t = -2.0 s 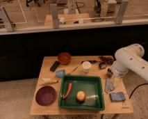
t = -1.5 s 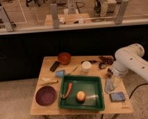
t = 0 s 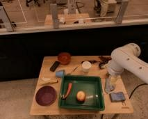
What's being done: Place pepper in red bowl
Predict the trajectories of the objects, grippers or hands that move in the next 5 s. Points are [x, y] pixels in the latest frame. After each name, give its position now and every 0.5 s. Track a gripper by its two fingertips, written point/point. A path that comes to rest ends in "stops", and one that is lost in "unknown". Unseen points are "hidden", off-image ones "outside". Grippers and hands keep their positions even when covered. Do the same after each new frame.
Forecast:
robot's right gripper: [111, 85]/[104, 68] [104, 81]/[95, 65] [102, 81]/[94, 65] [99, 83]/[86, 69] [89, 87]/[73, 79] [85, 89]/[70, 82] [83, 88]/[67, 84] [81, 87]/[65, 84] [81, 87]/[66, 84] [81, 88]/[67, 85] [79, 88]/[67, 86]

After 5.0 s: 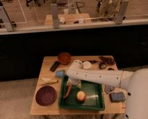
red chili pepper: [68, 91] [69, 91] [69, 92] [71, 92] [73, 86] [74, 81] [72, 72] [70, 68] [69, 64] [68, 58] [66, 54]
robot's right gripper: [79, 88]/[67, 86] [79, 88]/[68, 86] [77, 88]/[69, 87] [76, 89]/[69, 88] [78, 87]/[71, 85] [82, 81]/[78, 78] [76, 69]/[75, 69] [74, 61]/[73, 60] [74, 61]/[73, 60] [73, 57]/[73, 57] [73, 53]/[73, 52]

